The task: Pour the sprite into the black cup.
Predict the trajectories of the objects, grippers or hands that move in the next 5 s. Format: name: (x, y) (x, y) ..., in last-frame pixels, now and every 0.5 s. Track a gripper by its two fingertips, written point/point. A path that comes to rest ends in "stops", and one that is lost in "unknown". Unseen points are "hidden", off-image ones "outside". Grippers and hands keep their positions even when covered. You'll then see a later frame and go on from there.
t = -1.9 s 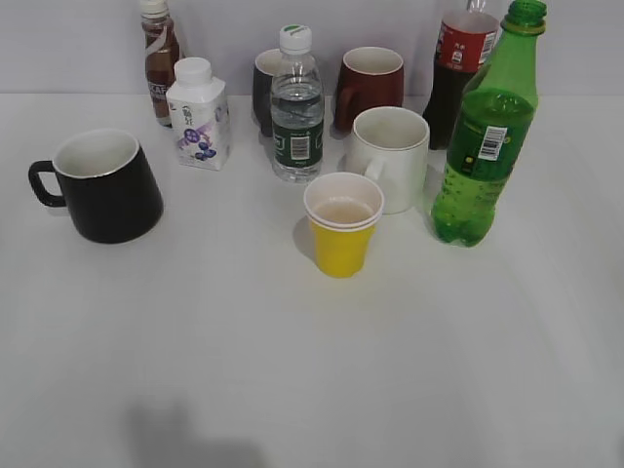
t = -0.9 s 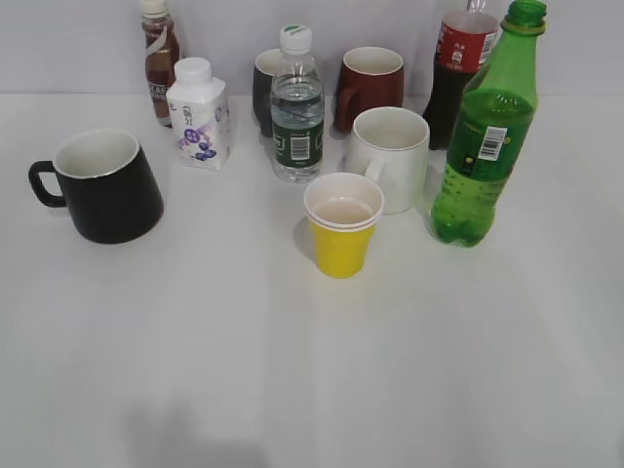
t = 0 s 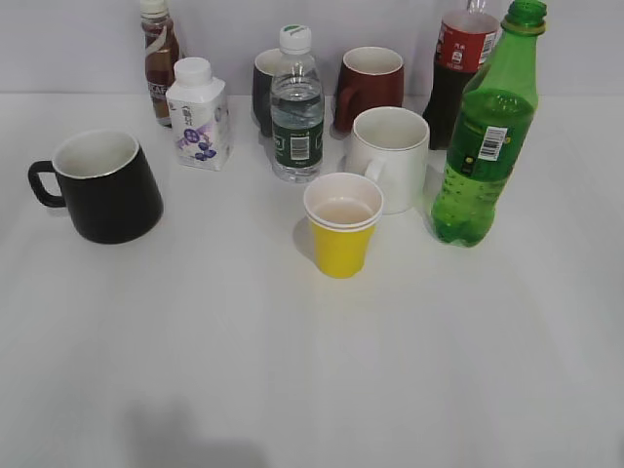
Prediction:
black mug with white interior: (103, 186) (103, 186) (103, 186) (103, 186) (103, 179) (103, 170) (103, 161) (100, 152) (102, 155) (103, 156) (109, 172)
robot's left gripper: outside outside outside (11, 213)/(42, 215) (38, 175)/(67, 178) (60, 165)/(64, 165) (55, 122)/(58, 123) (54, 112)/(57, 113) (55, 115)/(58, 116) (55, 115)/(59, 116) (61, 112)/(64, 114)
robot's right gripper: outside outside outside outside outside outside outside outside (587, 207)/outside (510, 184)/(570, 168) (441, 135)/(492, 118)

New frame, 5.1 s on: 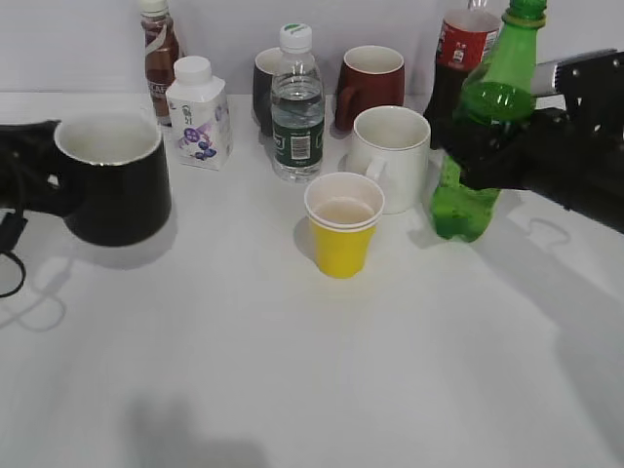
black mug with white interior: (111, 179) (154, 196) (205, 206) (227, 204) (242, 207) (247, 212) (247, 212) (248, 211) (249, 209) (226, 209) (173, 209)
green Sprite bottle: (486, 128) (475, 85) (427, 57) (415, 72) (412, 74) (416, 63) (414, 61) (408, 65) (402, 70) (420, 81) (467, 102)
robot's left gripper: (66, 128)/(70, 130) (113, 138)/(116, 140) (167, 143)/(170, 145) (196, 144)/(200, 146) (204, 140)/(208, 142) (211, 143)/(214, 146) (210, 144)/(214, 147) (210, 144)/(214, 147) (210, 144)/(213, 147) (200, 119)/(203, 121) (70, 117)/(73, 118)
robot's right gripper: (442, 133)/(479, 122) (430, 112)/(466, 85) (390, 78)/(414, 26) (391, 105)/(398, 48) (401, 94)/(398, 36) (409, 87)/(400, 30) (411, 82)/(399, 26) (411, 81)/(399, 25) (388, 91)/(385, 31) (355, 110)/(386, 66) (457, 101)/(499, 87)

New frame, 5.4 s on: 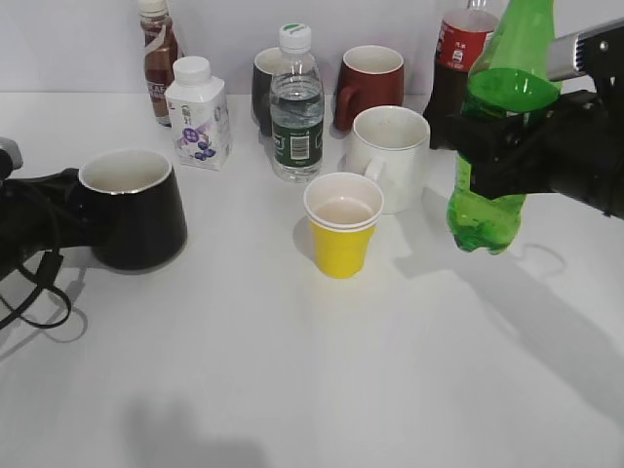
green Sprite bottle: (505, 118) (505, 117) (515, 114) (525, 119) (529, 135) (531, 144) stops
robot's left gripper: (84, 179)/(88, 179) (89, 181)/(99, 182) (71, 199)/(90, 203) (40, 204)/(63, 208) (25, 178)/(50, 183) outside outside stops
robot's right gripper: (457, 125)/(498, 109) (457, 124)/(497, 108) (462, 119)/(503, 106) (498, 124)/(541, 119) (487, 136)/(552, 126) (532, 3)/outside outside outside stops

